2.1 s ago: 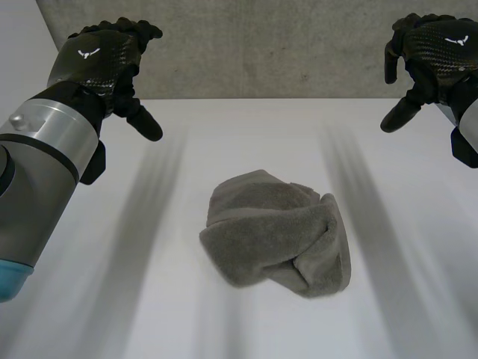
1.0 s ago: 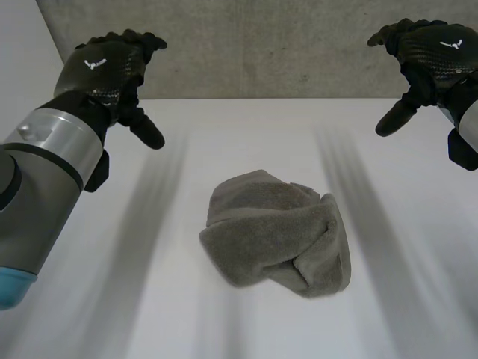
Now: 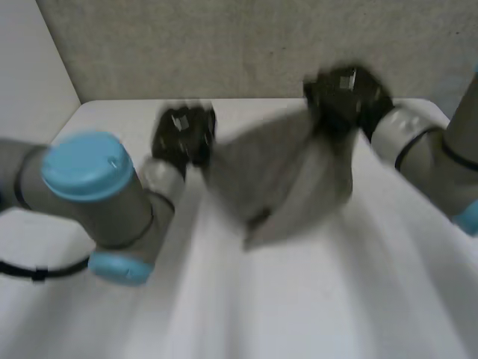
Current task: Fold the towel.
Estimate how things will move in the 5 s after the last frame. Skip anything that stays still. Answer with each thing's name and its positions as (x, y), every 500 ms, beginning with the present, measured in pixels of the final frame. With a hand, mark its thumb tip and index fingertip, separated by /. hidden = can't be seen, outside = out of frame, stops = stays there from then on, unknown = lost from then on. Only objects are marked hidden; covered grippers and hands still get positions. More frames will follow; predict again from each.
gray towel: (282, 177) (265, 169) (269, 197) (275, 210) (280, 213) (279, 211) (271, 204) (260, 160) (237, 50) (237, 120) (252, 182)
left robot hand: (205, 162)/(211, 148) (173, 171)/(184, 142) (168, 176)/(184, 126) (174, 185)/(196, 138) (184, 191)/(210, 160) (170, 182)/(189, 160) (108, 198)/(125, 172) (63, 163)/(78, 133) outside (104, 122)/(108, 101) (110, 179)/(117, 156)
right robot hand: (329, 135)/(314, 116) (329, 174)/(311, 153) (350, 231)/(322, 202) (364, 261)/(331, 228) (371, 270)/(335, 235) (373, 265)/(339, 231) (389, 232)/(362, 206) (420, 148)/(397, 125) (405, 30)/(390, 12) (360, 166)/(336, 141) (364, 211)/(337, 165)

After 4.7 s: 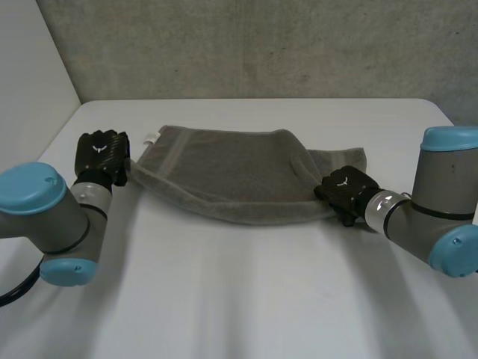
gray towel: (249, 176) (254, 187) (253, 188) (251, 187) (248, 184) (255, 189) (259, 194) (258, 199) (257, 199) (251, 201) (245, 203)
left robot hand: (121, 182)/(127, 159) (103, 177)/(110, 155) (101, 177)/(108, 155) (95, 184)/(102, 162) (84, 204)/(91, 185) (107, 185)/(113, 166) (127, 173)/(131, 146) (132, 189)/(136, 131) (139, 218)/(143, 151) (140, 215)/(143, 146) (140, 212)/(143, 142)
right robot hand: (346, 221)/(320, 197) (376, 203)/(348, 144) (371, 204)/(348, 169) (376, 203)/(356, 188) (407, 196)/(391, 178) (398, 180)/(382, 160) (391, 168)/(376, 140) (395, 185)/(379, 131) (373, 239)/(353, 196) (309, 236)/(287, 197) (245, 233)/(220, 199)

